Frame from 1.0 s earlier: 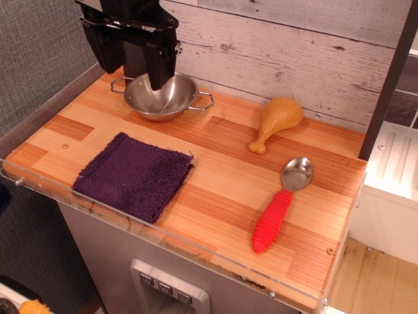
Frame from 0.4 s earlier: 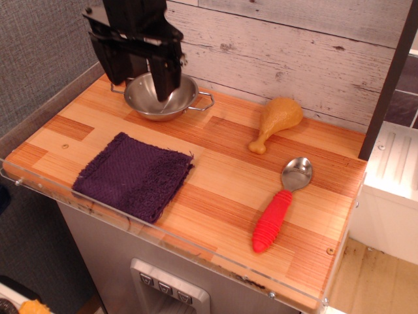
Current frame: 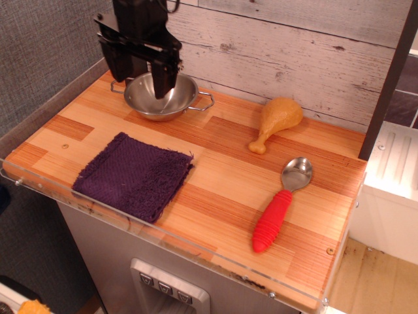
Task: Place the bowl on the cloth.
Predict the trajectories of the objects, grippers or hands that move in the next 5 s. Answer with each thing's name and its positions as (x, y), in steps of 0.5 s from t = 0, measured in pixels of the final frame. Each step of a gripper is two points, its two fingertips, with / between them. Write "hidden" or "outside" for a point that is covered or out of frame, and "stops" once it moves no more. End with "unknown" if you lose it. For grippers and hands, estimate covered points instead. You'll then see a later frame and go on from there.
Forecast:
steel bowl with two handles: (161, 96) (161, 96) (161, 96) (144, 98) (138, 100) (123, 83) (124, 133) (110, 164) (103, 166) (111, 167) (120, 168)
purple cloth: (134, 176) (134, 176) (134, 176) (134, 176) (134, 176) (134, 176) (134, 176) (126, 173) stops
black robot gripper: (120, 82)/(159, 99) (140, 104)/(169, 122) (151, 112)/(172, 128) (155, 119)/(166, 128) (153, 112)/(161, 119) (128, 70)/(137, 77) (127, 114)/(135, 120) (122, 162)/(131, 169) (109, 152)/(118, 159) (111, 155)/(139, 163) (110, 133)/(151, 144)

